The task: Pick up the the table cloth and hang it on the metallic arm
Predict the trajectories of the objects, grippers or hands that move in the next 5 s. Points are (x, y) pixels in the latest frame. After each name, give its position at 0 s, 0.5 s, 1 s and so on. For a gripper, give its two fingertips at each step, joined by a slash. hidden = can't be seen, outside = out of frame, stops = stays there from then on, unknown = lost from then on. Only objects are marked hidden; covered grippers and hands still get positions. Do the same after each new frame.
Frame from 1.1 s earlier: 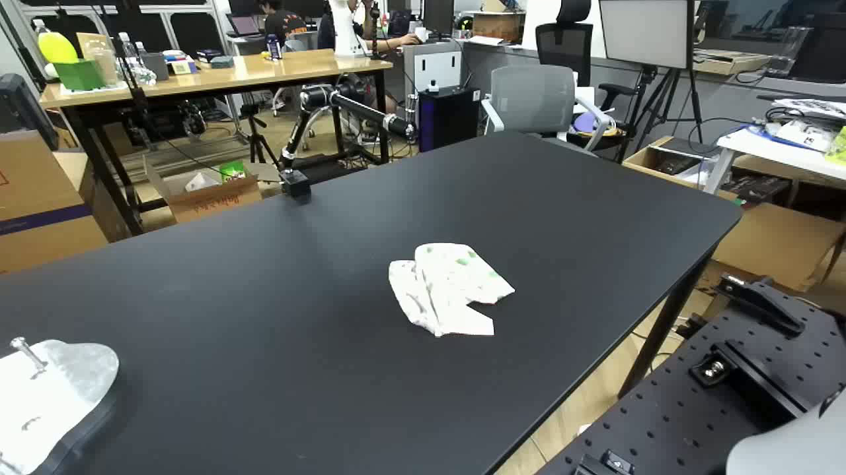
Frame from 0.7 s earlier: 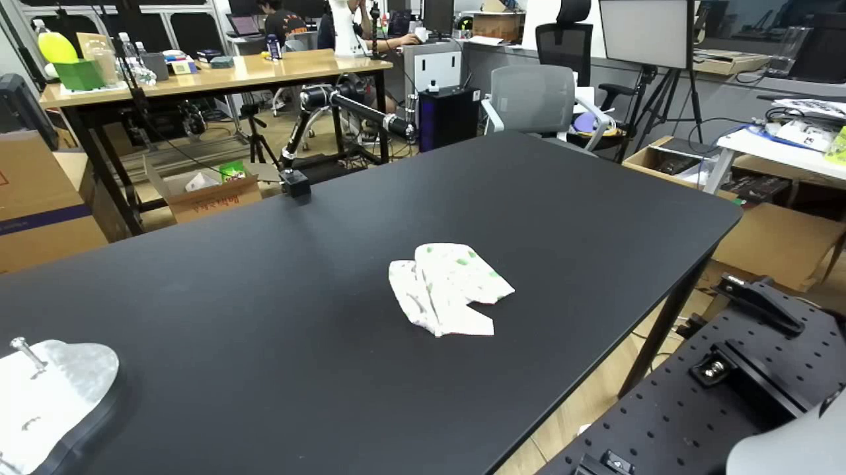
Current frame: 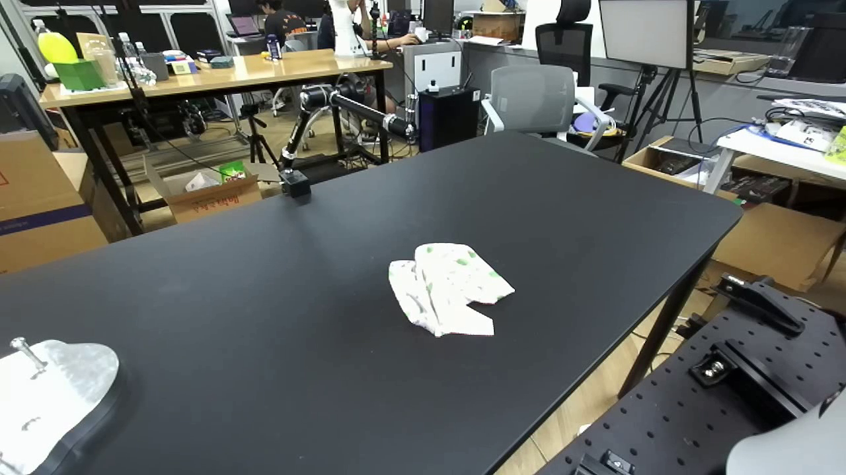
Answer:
white patterned cloth: (447, 289) (447, 289) (447, 289) (447, 289) (447, 289) (439, 289) (430, 284) (422, 264) (408, 205) (389, 127) (375, 100)
black two-finger gripper: outside (491, 78)/(535, 80) (472, 215)/(517, 191) (432, 255)/(477, 226) (441, 312)/(483, 280) (441, 311)/(457, 297) (443, 286)/(449, 280) (436, 243)/(442, 238) (418, 164)/(424, 160) (395, 75)/(400, 73) (383, 46)/(388, 45)

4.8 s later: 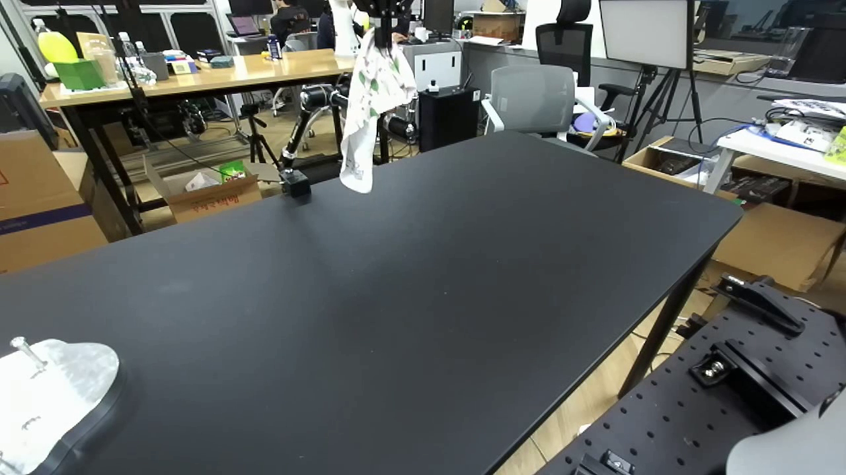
white patterned cloth: (374, 103) (377, 95) (379, 88) (394, 75) (408, 95) (410, 105) (411, 114) (409, 122) (407, 127) (405, 130) (404, 134)
black two-finger gripper: (382, 49)/(387, 47) (383, 43)/(389, 41) (385, 36)/(390, 35) (398, 17)/(403, 17) (420, 45)/(426, 44) (426, 64)/(433, 62) (430, 82)/(437, 79) (430, 96)/(437, 93) (424, 102)/(434, 99) (420, 91)/(437, 88) (425, 56)/(442, 55)

